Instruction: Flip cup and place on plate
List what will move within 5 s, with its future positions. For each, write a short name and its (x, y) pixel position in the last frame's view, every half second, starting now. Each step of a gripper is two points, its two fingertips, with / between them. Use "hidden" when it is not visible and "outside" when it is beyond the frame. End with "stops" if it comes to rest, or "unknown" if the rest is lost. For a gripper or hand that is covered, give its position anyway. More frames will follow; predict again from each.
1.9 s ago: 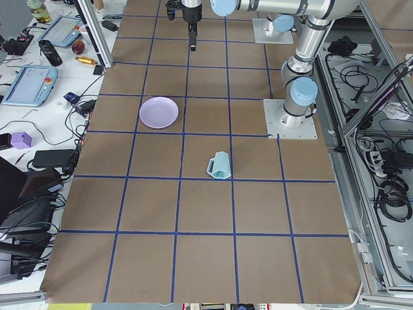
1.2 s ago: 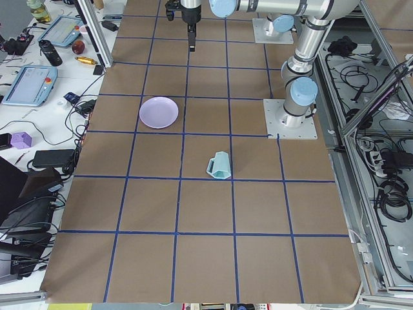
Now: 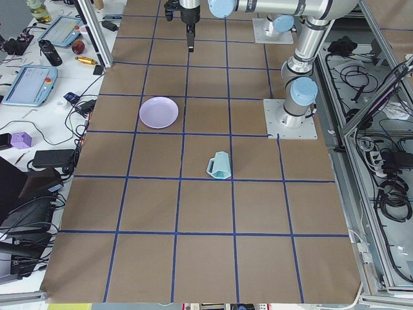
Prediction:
black robot gripper: (191, 52)/(191, 49) (191, 53)/(191, 50) (191, 65)/(191, 61) (192, 83)/(192, 78) (196, 108)/(196, 103) (201, 136)/(202, 131) (207, 150)/(208, 144) (214, 161)/(214, 155) (218, 166)/(219, 163) (220, 162)/(220, 164) (221, 158)/(221, 166)

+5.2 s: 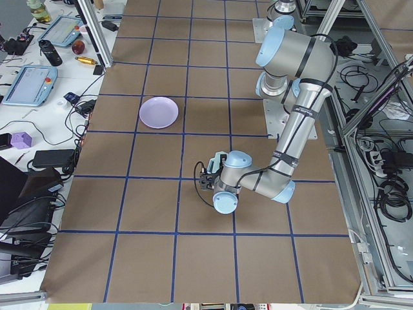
mint green faceted cup: (219, 165) (219, 165) (219, 164) (216, 161) (206, 149) (196, 137) (186, 126) (172, 118) (159, 109) (150, 103) (153, 106)
black robot gripper: (222, 157)/(221, 167) (221, 156)/(221, 165) (221, 155)/(220, 163) (217, 152)/(217, 158) (206, 144)/(208, 147) (196, 136)/(198, 135) (185, 128)/(187, 124) (172, 117)/(175, 113) (159, 106)/(164, 103) (151, 99)/(156, 96) (153, 102)/(158, 99)

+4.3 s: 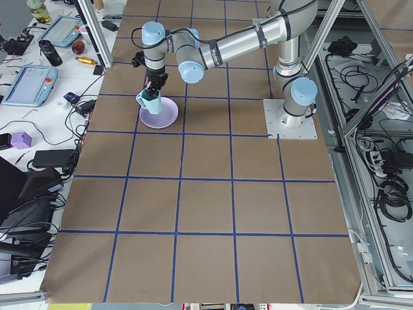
mint green faceted cup: (150, 103) (152, 105) (154, 107) (156, 109) stops
black robot gripper: (150, 98)/(156, 96) (152, 101)/(157, 98) (154, 104)/(159, 101) (156, 106)/(161, 103) (156, 107)/(163, 102) (159, 103)/(167, 98) (166, 93)/(172, 87) (172, 83)/(177, 75) (180, 69)/(183, 63) (189, 56)/(190, 51) (195, 46)/(196, 42)

